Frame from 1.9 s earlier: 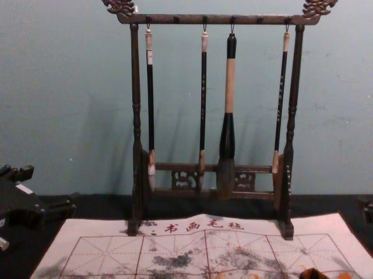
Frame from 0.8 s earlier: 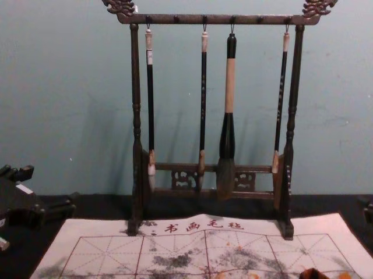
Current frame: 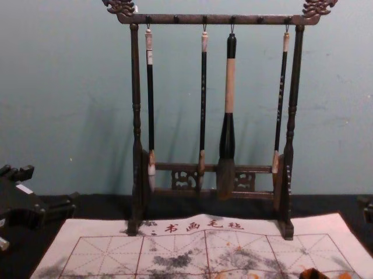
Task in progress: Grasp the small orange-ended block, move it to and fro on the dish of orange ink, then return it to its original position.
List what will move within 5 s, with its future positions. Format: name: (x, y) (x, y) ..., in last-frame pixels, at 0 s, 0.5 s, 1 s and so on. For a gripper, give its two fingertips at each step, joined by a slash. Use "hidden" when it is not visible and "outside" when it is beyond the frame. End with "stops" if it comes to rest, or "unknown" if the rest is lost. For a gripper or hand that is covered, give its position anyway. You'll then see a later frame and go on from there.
robot's right gripper: (363, 200)/outside (363, 200)/outside (365, 198)/outside outside outside outside outside outside/(369, 245) outside/(358, 239) outside/(350, 240) outside/(341, 237)

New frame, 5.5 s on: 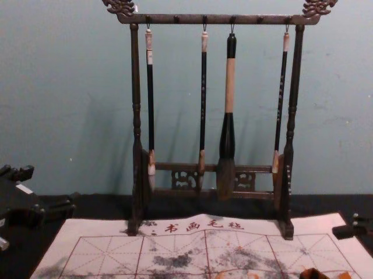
small orange-ended block: (343, 277) (343, 277) (343, 277) (341, 276) (336, 275) (331, 273) (331, 273) (331, 268) (333, 254) (335, 241) (314, 236)
robot's right gripper: outside/(336, 233) outside/(335, 229) outside/(335, 229) outside/(335, 230) outside/(335, 241) (341, 264)/(340, 255) (342, 263)/(341, 256) (342, 261)/(341, 254) (348, 252)/(347, 245) (356, 229)/(355, 222) (347, 199)/(347, 192)

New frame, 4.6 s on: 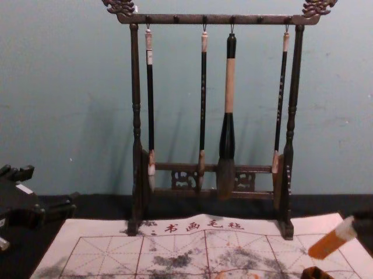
small orange-ended block: (335, 238) (308, 236) (282, 233) (257, 234) (240, 250) (234, 269) hidden hidden (236, 277) hidden hidden
robot's right gripper: (356, 222)/(355, 215) (337, 194)/(337, 188) (292, 198)/(292, 192) (270, 210)/(272, 205) (245, 222)/(247, 217) (245, 251)/(246, 245) (241, 266)/(242, 259) (237, 267)/(239, 260) (247, 261)/(248, 254) (247, 274)/(247, 267) (227, 276)/(228, 269)

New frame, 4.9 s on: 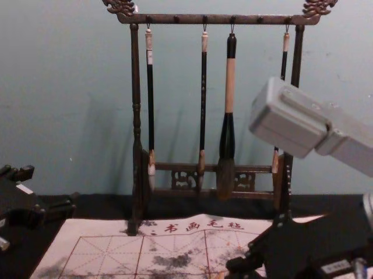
small orange-ended block: hidden hidden (224, 277) (235, 277) hidden hidden (228, 276) (238, 277) hidden hidden (238, 277)
robot's right gripper: (231, 277)/(231, 269) (221, 269)/(222, 262) (229, 257)/(230, 250) (247, 268)/(248, 261) (241, 278)/(242, 270) (225, 276)/(226, 269) (228, 262)/(229, 255) (247, 263)/(248, 257) outside/(245, 272) (230, 273)/(231, 265) (240, 260)/(240, 253)

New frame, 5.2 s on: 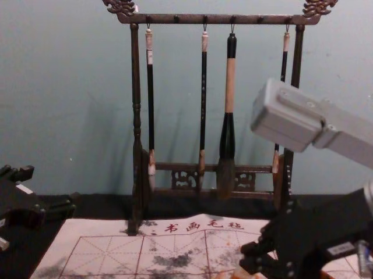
small orange-ended block: (238, 277) (243, 267) (270, 238) (301, 240) (332, 243) (339, 250) (338, 258) (335, 264) (329, 270) (325, 274) (325, 277)
robot's right gripper: (246, 261)/(246, 254) (252, 248)/(253, 241) (284, 216)/(286, 210) (329, 205)/(331, 200) (352, 221)/(353, 215) (353, 232)/(355, 226) (354, 239)/(355, 233) (350, 241)/(352, 236) (341, 251)/(343, 245) (335, 256)/(337, 251) (334, 266)/(335, 260)

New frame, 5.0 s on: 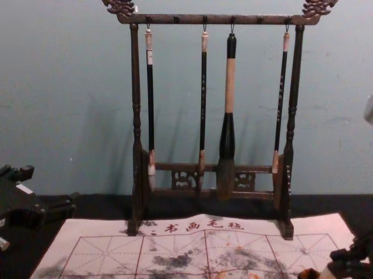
robot's right gripper: (334, 266)/(335, 260) (331, 267)/(332, 262) (330, 267)/(332, 262) (331, 267)/(332, 262) (327, 273)/(331, 258) outside/(333, 247) (316, 274)/(333, 225) (348, 185)/outside outside stops

